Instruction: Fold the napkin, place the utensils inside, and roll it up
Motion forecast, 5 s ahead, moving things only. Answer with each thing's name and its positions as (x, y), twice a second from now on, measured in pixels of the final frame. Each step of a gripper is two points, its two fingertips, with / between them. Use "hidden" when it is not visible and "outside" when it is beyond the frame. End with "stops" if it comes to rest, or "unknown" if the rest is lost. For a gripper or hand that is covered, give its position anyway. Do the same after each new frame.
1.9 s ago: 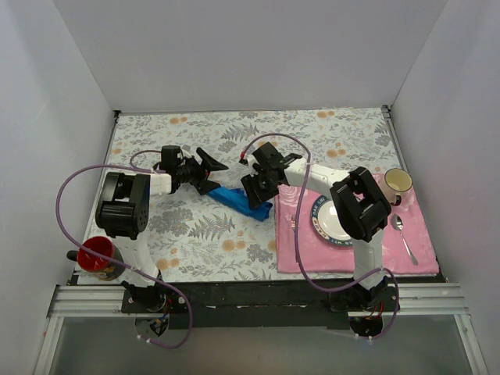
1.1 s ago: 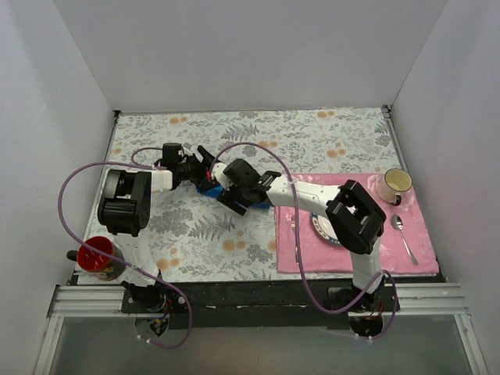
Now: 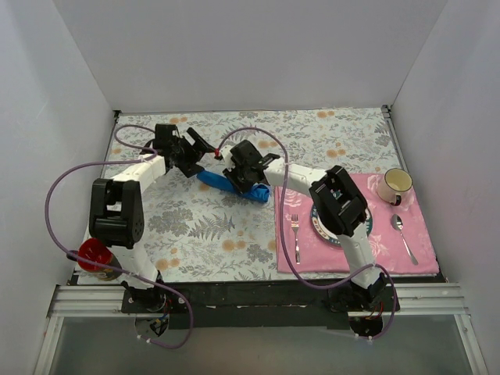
blue rolled napkin: (234, 186) (237, 198) (239, 202) (240, 203) (241, 204) (241, 204) (241, 203) (241, 202) (242, 199) (239, 206) (239, 212)
robot's left gripper: (204, 168)/(217, 151) (208, 167)/(220, 151) (228, 181)/(235, 166) (228, 182)/(236, 168) (228, 181)/(236, 168) (227, 181)/(236, 167) (227, 181)/(236, 167) (225, 179)/(235, 165) (214, 160)/(228, 145) (229, 167)/(238, 152) (234, 182)/(242, 167)
robot's right gripper: (235, 191)/(238, 189) (235, 203)/(237, 203) (237, 204)/(240, 206) (240, 203)/(249, 204) (256, 212)/(262, 210) (245, 204)/(260, 192) (234, 208)/(246, 194) (241, 203)/(243, 201) (240, 202)/(243, 201) (236, 210)/(237, 211) (236, 211)/(238, 212)

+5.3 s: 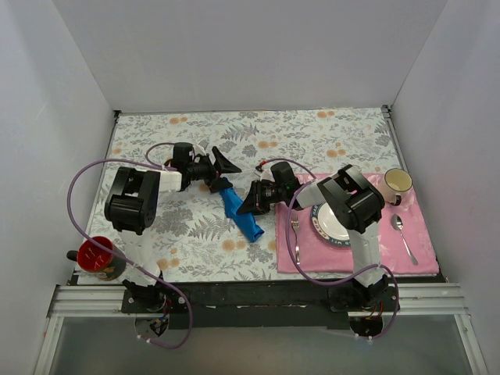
robot's left gripper: (233, 184)/(241, 171) (232, 177)/(241, 167) (236, 190)/(241, 180) (236, 189)/(241, 179) (235, 189)/(241, 179) (235, 189)/(241, 179) (235, 189)/(242, 179) (235, 183)/(243, 170) (231, 159)/(241, 149) (224, 171)/(234, 162) (223, 174)/(234, 166)
robot's right gripper: (238, 212)/(239, 213) (238, 212)/(240, 213) (238, 212)/(240, 213) (235, 211)/(245, 211) (243, 216)/(251, 215) (247, 223)/(255, 220) (247, 228)/(258, 224) (242, 213)/(257, 208) (233, 203)/(246, 199) (230, 200)/(235, 198) (225, 210)/(227, 208)

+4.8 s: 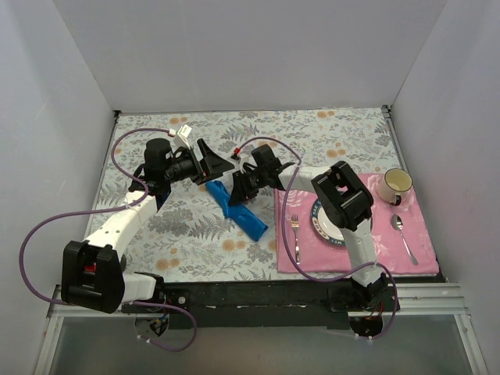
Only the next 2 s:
blue rolled napkin: (236, 211) (233, 224) (229, 239) (225, 253) (225, 255)
robot's left gripper: (223, 173)/(234, 165) (223, 174)/(234, 166) (219, 173)/(231, 165) (216, 170)/(229, 162) (198, 152)/(214, 139)
robot's right gripper: (228, 204)/(231, 203) (219, 233)/(220, 232) (216, 250)/(216, 248) (216, 262)/(218, 250) (231, 239)/(243, 224)

